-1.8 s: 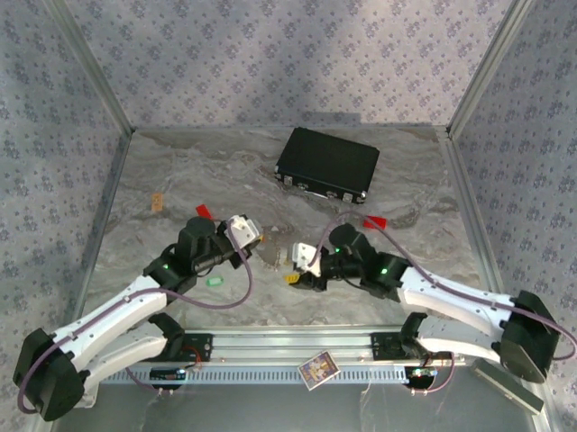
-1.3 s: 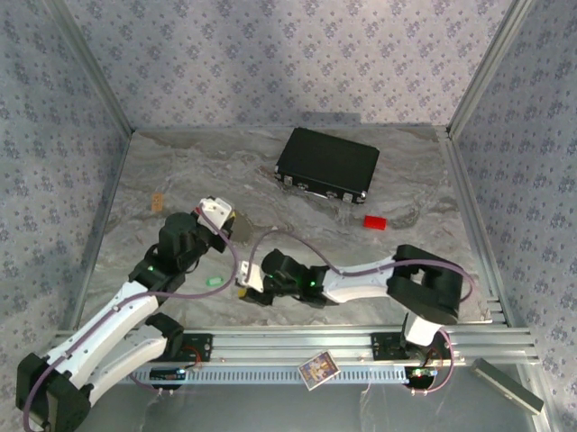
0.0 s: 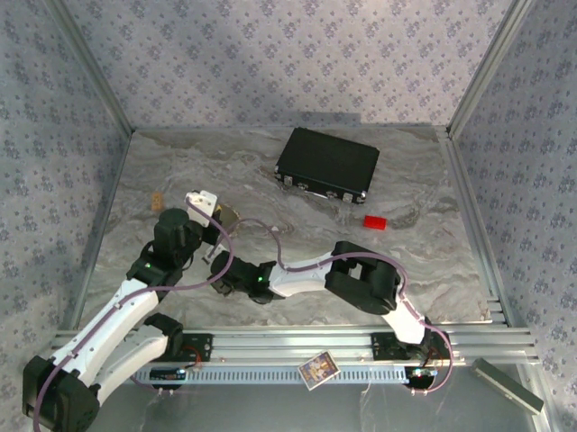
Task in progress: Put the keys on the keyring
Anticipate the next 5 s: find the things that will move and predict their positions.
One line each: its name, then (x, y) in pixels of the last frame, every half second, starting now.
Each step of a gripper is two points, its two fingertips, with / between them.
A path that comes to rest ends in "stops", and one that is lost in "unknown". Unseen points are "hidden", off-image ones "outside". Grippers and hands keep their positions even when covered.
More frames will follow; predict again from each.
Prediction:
metal keyring disc with rings: (226, 220) (226, 220) (229, 220) (233, 223) (242, 230) (248, 236) (247, 238) (248, 238) (249, 240) stops
key with green tag: hidden hidden hidden hidden hidden hidden hidden (296, 280) hidden hidden (308, 282)
robot's left gripper: (216, 206)/(217, 206) (215, 205)/(215, 205) (218, 206)/(218, 206) (223, 208)/(223, 208) (236, 216)/(236, 217) (240, 220)/(240, 220) (241, 223)/(242, 223) (242, 223)/(242, 223) stops
robot's right gripper: (214, 275)/(221, 268) (217, 276)/(224, 270) (224, 272)/(224, 272) (267, 278)/(267, 278) (291, 274)/(292, 273) (293, 271)/(294, 271) (294, 276)/(301, 270) (295, 277)/(303, 271) (293, 278)/(298, 274) (295, 278)/(297, 276) (297, 269)/(297, 269)

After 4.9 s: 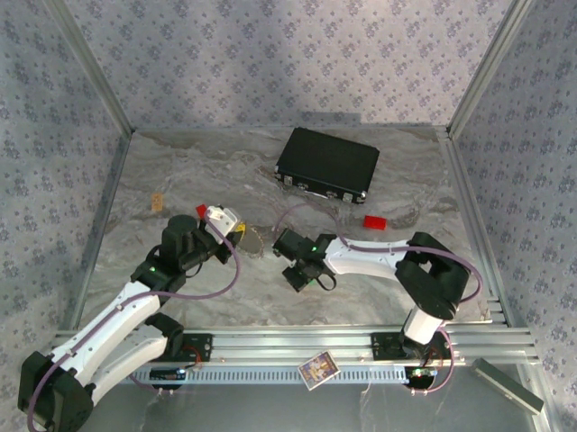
metal keyring disc with rings: (250, 241) (259, 251) (277, 267) (280, 267) (280, 267) (280, 266) (280, 264) (280, 260) stops
key with green tag: (308, 282) hidden (300, 248) (294, 253) (288, 257) (285, 256) hidden hidden hidden hidden hidden
robot's left gripper: (243, 226)/(243, 226) (256, 237)/(256, 238) (274, 252)/(274, 252) (278, 253)/(278, 253) (278, 252)/(278, 252) (278, 251)/(278, 251) (278, 249)/(278, 249) (278, 246)/(278, 246) stops
robot's right gripper: (297, 275)/(297, 275) (309, 241)/(309, 241) (299, 244)/(299, 243) (294, 250)/(294, 250) (286, 252)/(286, 252) (284, 247)/(284, 247) (283, 245)/(283, 245) (285, 241)/(285, 241) (285, 238)/(285, 238) (285, 237)/(289, 231) (295, 248)/(300, 233)

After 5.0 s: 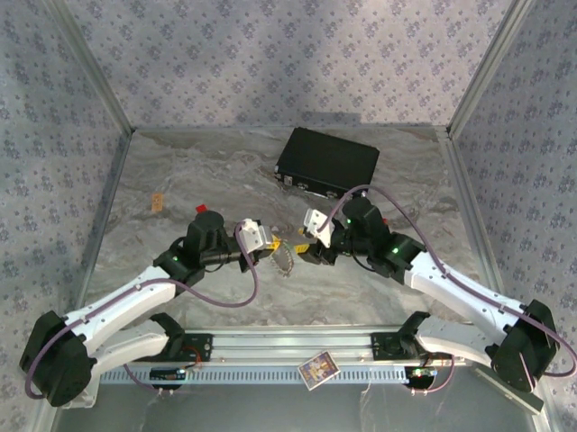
metal keyring disc with rings: (281, 257) (283, 262) (284, 266) (284, 269) stops
robot's left gripper: (279, 242)/(279, 243) (281, 249)/(281, 249) (281, 250)/(281, 250) (283, 252)/(283, 252) (284, 252)/(284, 252) (282, 248)/(283, 254) (283, 252)/(283, 256) (283, 256)/(283, 256) (284, 255)/(284, 255) (282, 251)/(283, 257) (280, 250)/(281, 256)
robot's right gripper: (295, 247)/(300, 233) (290, 254)/(292, 245) (290, 250)/(290, 250) (289, 254)/(290, 246) (287, 255)/(287, 249) (287, 254)/(288, 254) (287, 257)/(287, 256) (290, 259)/(291, 249) (288, 258)/(289, 251) (288, 257)/(288, 256) (286, 255)/(286, 255)

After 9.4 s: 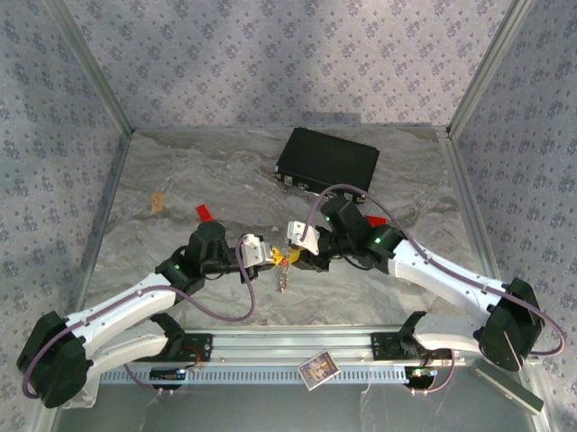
robot's left gripper: (281, 257)/(281, 257) (281, 257)/(281, 257) (282, 256)/(282, 256) (282, 255)/(282, 255) (282, 255)/(282, 255) (282, 255)/(282, 255) (282, 255)/(282, 255) (284, 254)/(284, 254) (285, 252)/(285, 252) (280, 245)/(283, 255) (280, 251)/(281, 256)

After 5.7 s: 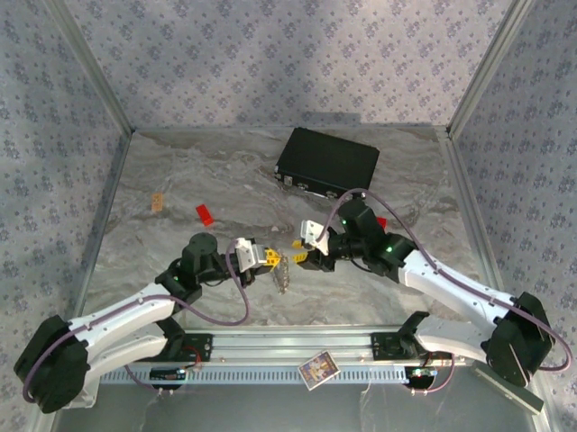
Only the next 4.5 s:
robot's left gripper: (279, 258)/(280, 258) (282, 253)/(282, 253) (284, 254)/(284, 254) (284, 255)/(284, 255) (281, 246)/(284, 255) (279, 252)/(280, 258) (282, 256)/(282, 256) stops
robot's right gripper: (293, 257)/(294, 247) (293, 256)/(294, 245) (290, 256)/(291, 246) (285, 255)/(285, 251) (285, 253)/(285, 252) (283, 256)/(283, 256) (284, 258)/(284, 249) (292, 259)/(293, 251) stops

